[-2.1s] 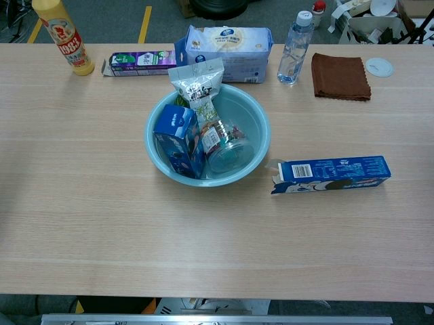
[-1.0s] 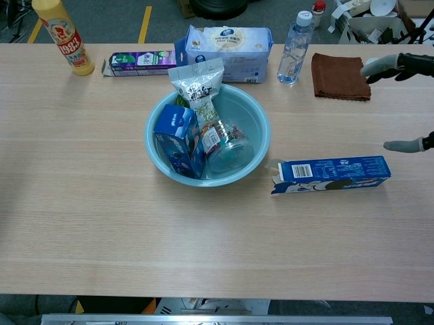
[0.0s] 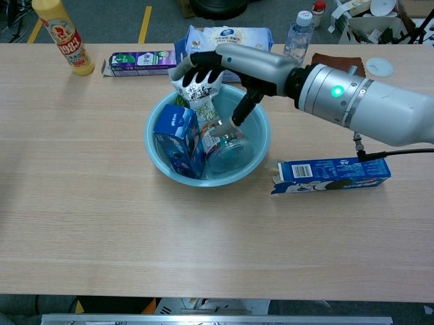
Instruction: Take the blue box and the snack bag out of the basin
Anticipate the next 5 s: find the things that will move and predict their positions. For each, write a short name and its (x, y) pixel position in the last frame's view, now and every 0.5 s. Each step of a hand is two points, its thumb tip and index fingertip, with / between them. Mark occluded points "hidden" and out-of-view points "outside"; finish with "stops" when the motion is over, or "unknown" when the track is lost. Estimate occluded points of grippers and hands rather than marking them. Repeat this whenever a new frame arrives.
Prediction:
blue cookie box: (180, 141) (176, 141) (177, 136) (192, 91) (286, 58) (343, 94) (341, 113) (315, 124) (309, 127) (313, 129) (328, 141)
right robot hand: (211, 133)/(173, 78) (184, 147)/(145, 102) (176, 142)/(157, 100) (192, 96)/(180, 43) (286, 62)/(287, 8) (342, 97)/(336, 56) (344, 117)/(332, 80) (346, 111)/(317, 58) (323, 114)/(291, 56) (304, 139)/(267, 98) (319, 141)/(282, 102)

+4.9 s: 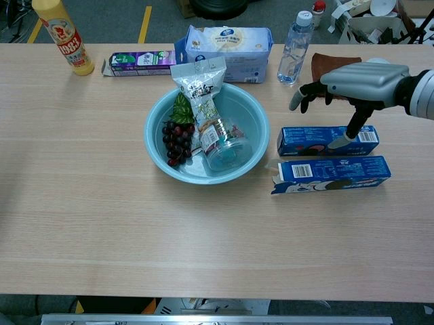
white snack bag: (201, 97) (201, 97) (201, 98) (201, 98) (201, 106) (202, 105) (218, 79) (283, 46) (318, 68) (297, 85) (286, 89)
clear plastic jar of clips: (226, 144) (226, 144) (226, 144) (226, 144) (225, 147) (222, 152) (216, 154) stops
right robot hand: (329, 146)/(292, 109) (279, 121)/(245, 75) (226, 95)/(194, 40) (215, 102)/(187, 54) (207, 111)/(186, 67) (197, 107)/(191, 74) (210, 78)/(210, 44) (276, 37)/(281, 5) (314, 66)/(311, 28) (306, 73)/(287, 31) (333, 64)/(314, 9)

